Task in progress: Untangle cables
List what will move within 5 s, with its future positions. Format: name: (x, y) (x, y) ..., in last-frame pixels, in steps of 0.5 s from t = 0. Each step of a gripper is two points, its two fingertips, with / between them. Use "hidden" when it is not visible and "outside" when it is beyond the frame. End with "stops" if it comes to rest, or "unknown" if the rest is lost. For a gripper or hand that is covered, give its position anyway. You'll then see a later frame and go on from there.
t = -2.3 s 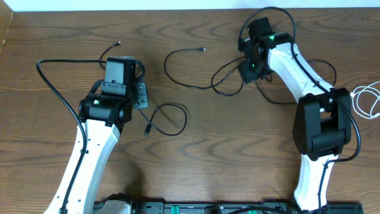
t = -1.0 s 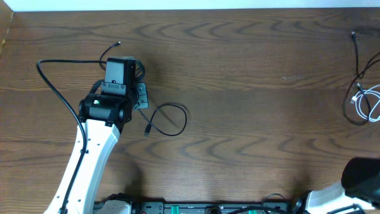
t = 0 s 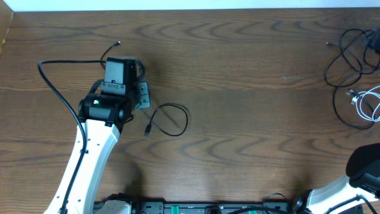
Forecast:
short black USB cable: (144, 97) (215, 111) (230, 115) (233, 120) (256, 90) (333, 58) (348, 63) (347, 75) (347, 78) stops
robot's left gripper: (136, 90)/(138, 90) (189, 91)/(209, 98) (143, 103)/(165, 106) (143, 103)/(165, 106) (143, 103)/(165, 107) (143, 103)/(165, 107) (143, 103)/(165, 107) (147, 88)/(172, 92) (133, 105)/(160, 99) (120, 128)/(147, 120) (113, 135)/(141, 127)
robot's right gripper: (366, 37)/outside (312, 40)/(331, 44) (237, 96)/(254, 95) (235, 106)/(235, 106) (264, 93)/(264, 93) outside outside (346, 50)/(370, 61) (272, 82)/(300, 83) (260, 97)/(288, 96) (265, 105)/(296, 103)

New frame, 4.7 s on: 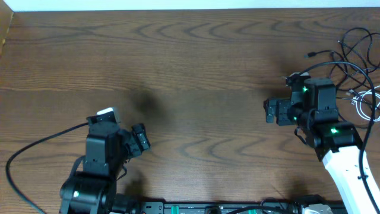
robot's left gripper: (115, 135)/(142, 127) (113, 135)/(141, 127) (114, 136)/(141, 127) (114, 136)/(141, 127) (114, 136)/(141, 127) (113, 136)/(141, 127) (114, 136)/(141, 127) (113, 136)/(141, 127) (113, 127)/(141, 124) (118, 119)/(146, 121) (118, 120)/(146, 122)
robot's right gripper: (265, 103)/(295, 101) (265, 105)/(296, 103) (280, 89)/(316, 86) (288, 108)/(324, 106) (288, 113)/(327, 110) (278, 122)/(312, 117) stops

